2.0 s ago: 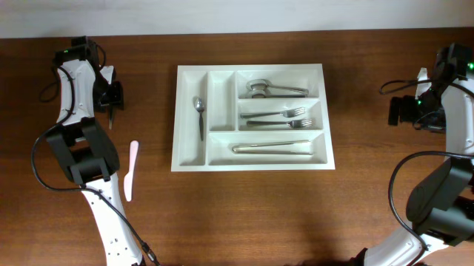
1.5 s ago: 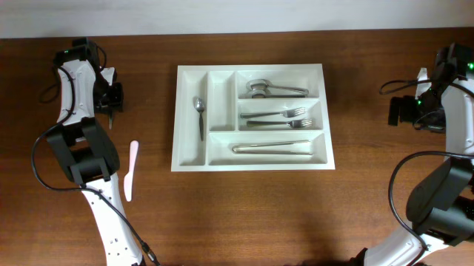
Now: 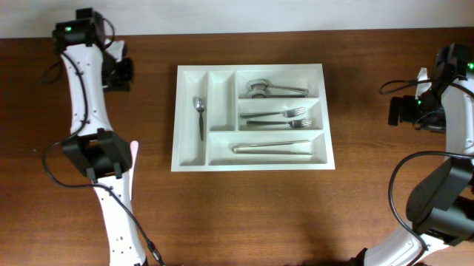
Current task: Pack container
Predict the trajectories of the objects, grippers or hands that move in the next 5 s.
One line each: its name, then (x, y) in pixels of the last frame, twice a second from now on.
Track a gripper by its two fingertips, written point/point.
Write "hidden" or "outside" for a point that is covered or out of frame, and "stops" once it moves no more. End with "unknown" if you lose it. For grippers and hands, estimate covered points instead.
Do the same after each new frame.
small metal spoon: hidden (164, 89) (188, 106) (194, 117) (197, 122) stops
robot's left gripper: (135, 87)/(135, 87) (169, 93)/(169, 93) (190, 108)/(190, 108) (189, 108)/(190, 108) (183, 100)/(196, 99) (128, 90)/(155, 87) (117, 165)/(154, 157) (126, 199)/(163, 190) (104, 190)/(140, 178) (105, 170)/(139, 167) (114, 162)/(146, 163)

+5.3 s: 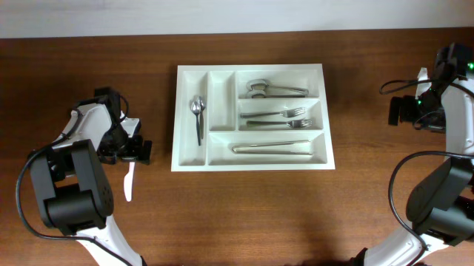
pale pink plastic knife: (131, 171) (131, 171) (132, 161) (142, 139) (168, 102) (192, 103) (216, 103) (224, 105) stops
robot's left gripper: (116, 164)/(148, 164) (125, 165)/(139, 165) (131, 165)/(134, 165) (133, 134)/(136, 133) (183, 88)/(186, 88) (226, 79)/(229, 79) (224, 88)/(228, 88) (216, 89)/(237, 88) (166, 51)/(204, 52) (107, 80)/(158, 80) (58, 187)/(121, 192)

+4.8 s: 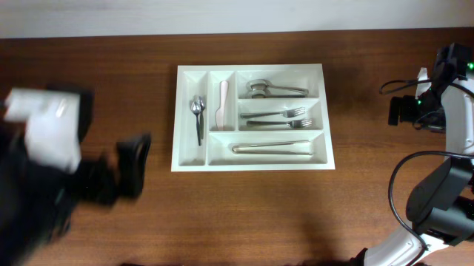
robot's left gripper: (88, 134)/(148, 142) (78, 204)/(134, 202) (124, 147)/(171, 160) (149, 138)/(189, 156) (129, 155)/(171, 166) (135, 163)/(175, 173) (125, 167)/(166, 172) (120, 168)/(161, 171) stops
robot's right gripper: (392, 123)/(430, 130) (392, 123)/(430, 130) (392, 123)/(431, 130) (392, 123)/(430, 130) (392, 123)/(430, 130) (392, 123)/(430, 130) (392, 123)/(431, 130) (392, 123)/(430, 130) (392, 123)/(430, 130) (392, 123)/(430, 130) (404, 91)/(444, 98)

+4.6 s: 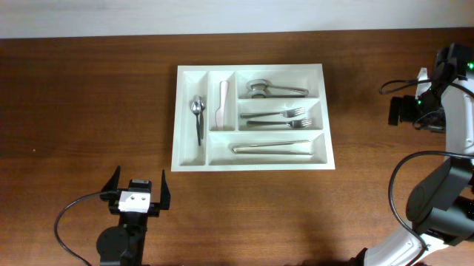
robot's right gripper: (392, 123)/(431, 130) (411, 75)/(454, 82) (381, 81)/(436, 75) (366, 145)/(425, 136) (357, 158)/(413, 148) (342, 156)/(391, 146) (328, 161)/(369, 152) (326, 166)/(365, 158) stops

